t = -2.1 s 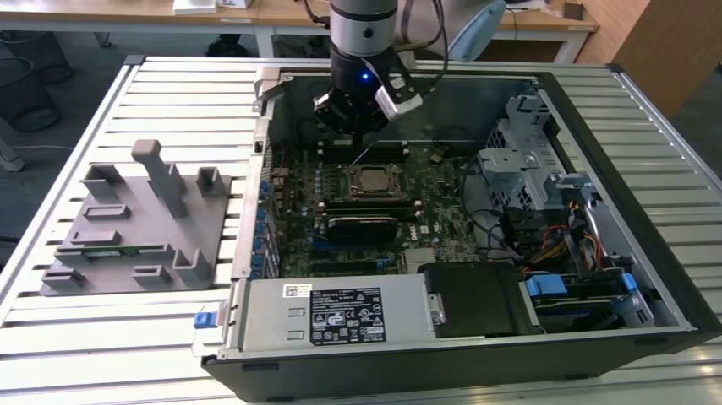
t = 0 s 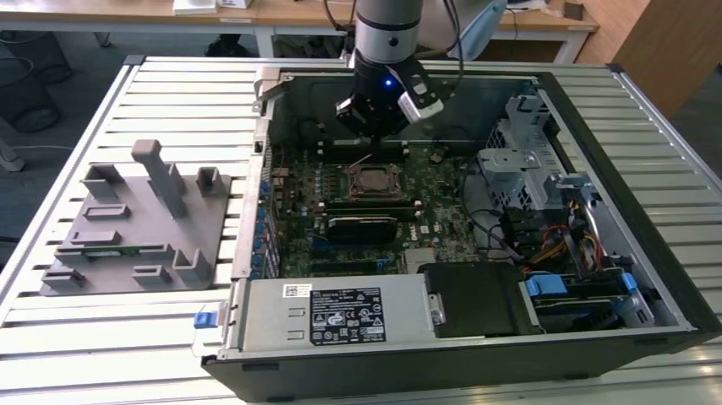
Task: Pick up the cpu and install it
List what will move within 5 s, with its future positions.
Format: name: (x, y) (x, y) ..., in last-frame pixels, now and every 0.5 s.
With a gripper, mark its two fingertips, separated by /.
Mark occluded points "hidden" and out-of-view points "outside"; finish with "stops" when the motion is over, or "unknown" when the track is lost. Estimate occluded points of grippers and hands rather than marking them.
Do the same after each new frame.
gripper: (372, 156)/(372, 156) (374, 158)/(374, 158) (377, 159)/(377, 159) (378, 161)/(378, 161) (379, 163)/(378, 163) (379, 165)/(379, 165) stops

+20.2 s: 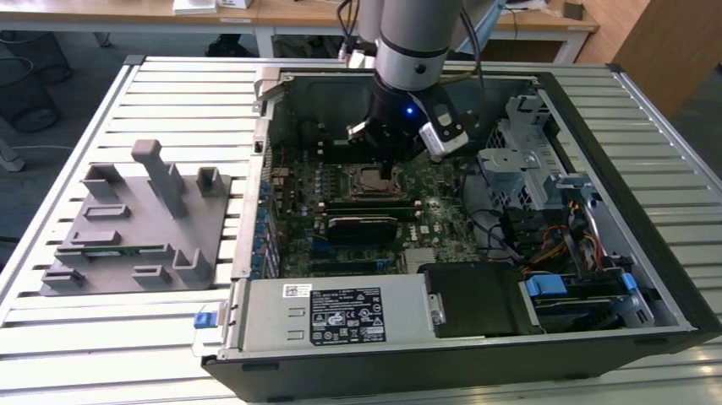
gripper: (383, 180)/(382, 180) (383, 184)/(382, 184) (381, 186)/(380, 186) (381, 190)/(380, 190) (376, 192)/(376, 192) (372, 193)/(371, 193) (368, 195)/(368, 195) (368, 198)/(367, 198) (367, 200)/(366, 200) stops

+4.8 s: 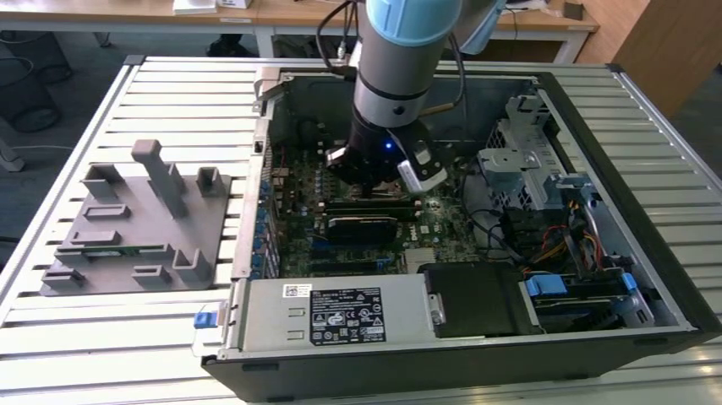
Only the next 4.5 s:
gripper: (364, 199)/(363, 199) (360, 200)/(360, 200) (358, 201)/(357, 201) (356, 204)/(356, 204) (356, 206)/(355, 206) (355, 205)/(354, 205) (355, 202)/(354, 202) (355, 196)/(355, 196) (355, 190)/(355, 190) (356, 185)/(355, 186)

